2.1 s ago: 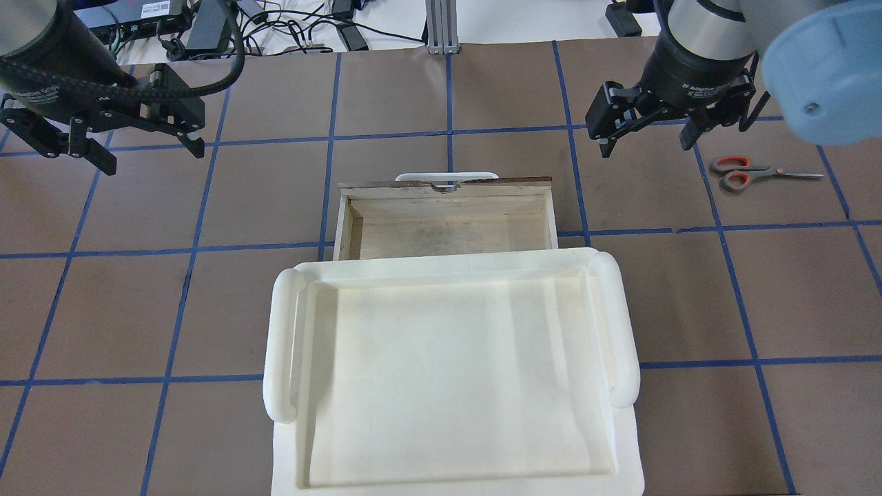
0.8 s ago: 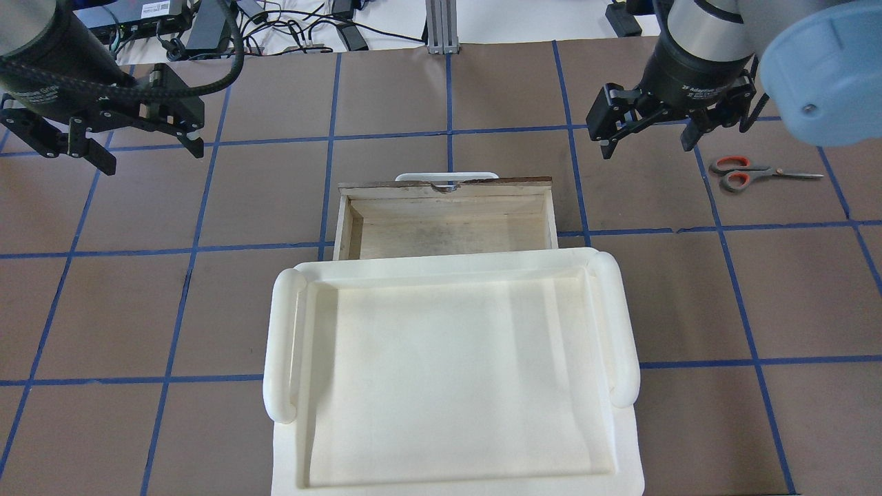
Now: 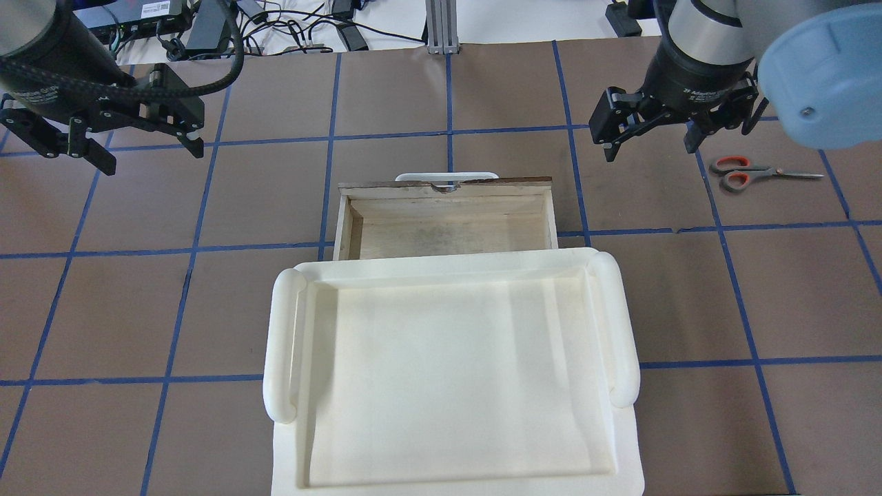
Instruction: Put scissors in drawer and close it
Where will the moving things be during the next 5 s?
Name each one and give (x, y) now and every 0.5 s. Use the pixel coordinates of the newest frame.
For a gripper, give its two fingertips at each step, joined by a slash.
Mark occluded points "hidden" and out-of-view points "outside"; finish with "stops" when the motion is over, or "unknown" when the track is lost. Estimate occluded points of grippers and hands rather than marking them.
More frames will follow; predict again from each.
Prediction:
robot's right gripper: (612, 155)/(686, 147) (612, 154)/(686, 146) (628, 156)/(696, 134) (705, 156)/(749, 115) (741, 161)/(763, 118) (755, 161)/(763, 117) (771, 162)/(771, 118) (785, 169)/(777, 126) (789, 172)/(781, 131) (780, 175)/(773, 138) (776, 177)/(768, 141)

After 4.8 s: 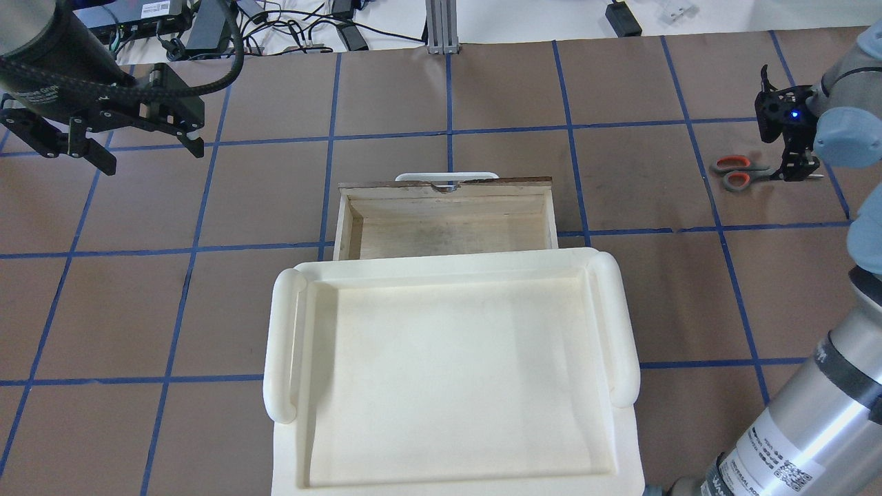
orange-handled scissors: (761, 172) (761, 172) (761, 172) (761, 167) (741, 132) (691, 114) (598, 126) (513, 152) (460, 186) (449, 223) (448, 235)
robot's right gripper: (778, 174)/(771, 137) (770, 182)/(762, 146) (768, 179)/(762, 154) (767, 168)/(763, 154) (749, 136)/(745, 121) (701, 119)/(697, 102) (602, 123)/(599, 104) (515, 161)/(516, 141) (467, 196)/(469, 177) (456, 232)/(456, 213) (458, 245)/(458, 226)

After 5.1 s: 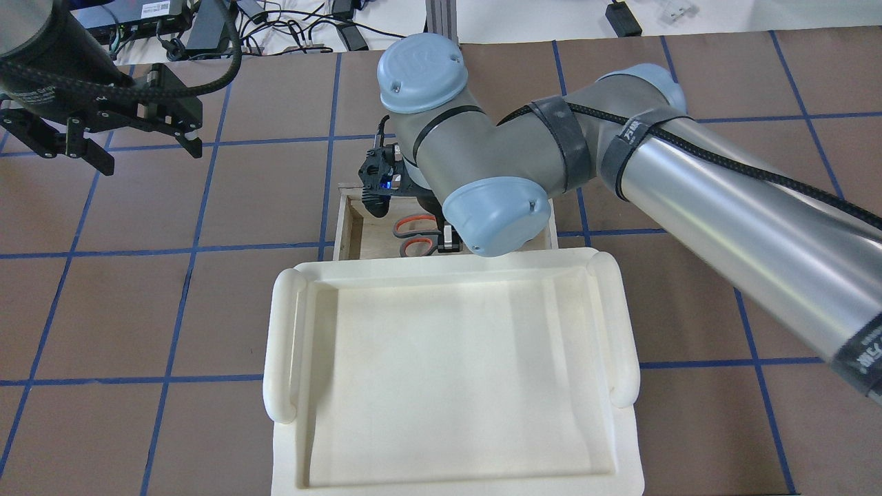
robot's left gripper: (115, 168)/(196, 152) (112, 175)/(195, 159) (120, 200)/(202, 185) (132, 201)/(211, 187) (144, 187)/(219, 169) (165, 145)/(237, 129) (235, 120)/(301, 111) (299, 122)/(358, 113) (332, 137)/(387, 127) (348, 146)/(401, 135) (356, 150)/(407, 139)
robot's right gripper: (457, 246)/(458, 227) (442, 256)/(442, 231) (466, 227)/(473, 186) (518, 169)/(557, 127) (568, 137)/(631, 119) (625, 120)/(694, 111) (638, 129)/(711, 121) (624, 137)/(698, 127) (610, 140)/(684, 132) stops

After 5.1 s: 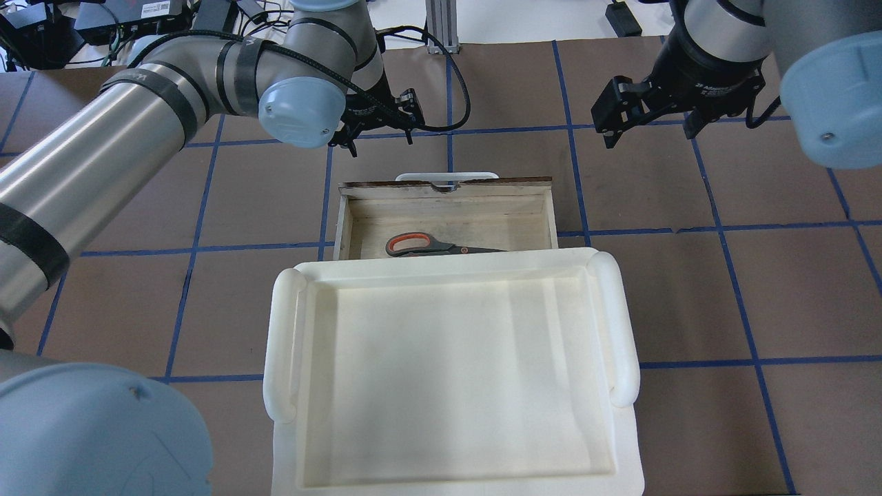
wooden drawer with white handle: (446, 225) (446, 225) (446, 225) (446, 225) (445, 228) (443, 236) (440, 249) (440, 262) (441, 277) (440, 285) hidden
robot's left gripper: (357, 152)/(408, 140) (363, 163)/(413, 152) (367, 172)/(417, 162) (367, 180)/(418, 171) (364, 186)/(416, 176) (361, 192)/(413, 183) (354, 205)/(408, 196) (352, 220)/(406, 211) (356, 239)/(411, 226) (351, 253)/(407, 240) (354, 270)/(410, 254)

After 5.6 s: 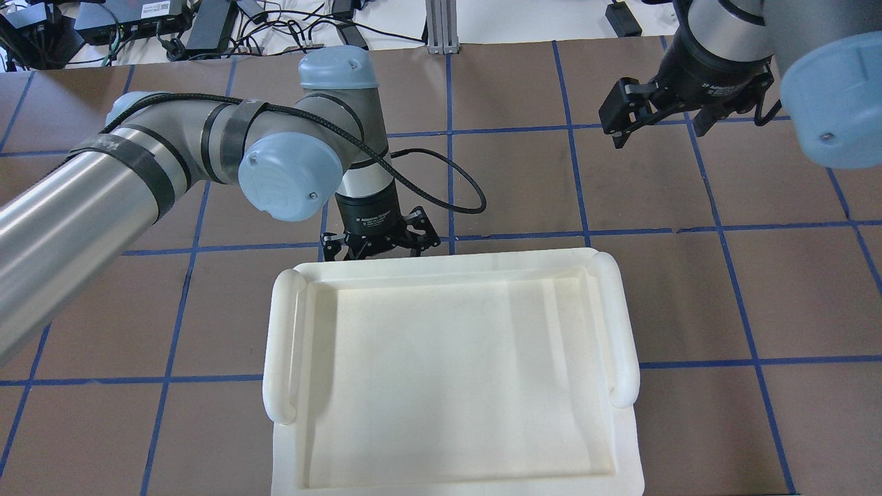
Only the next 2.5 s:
robot's left gripper: (359, 290)/(415, 273) (360, 301)/(417, 284) (359, 279)/(416, 263) (336, 220)/(394, 206) (276, 172)/(342, 163) (235, 157)/(310, 151)

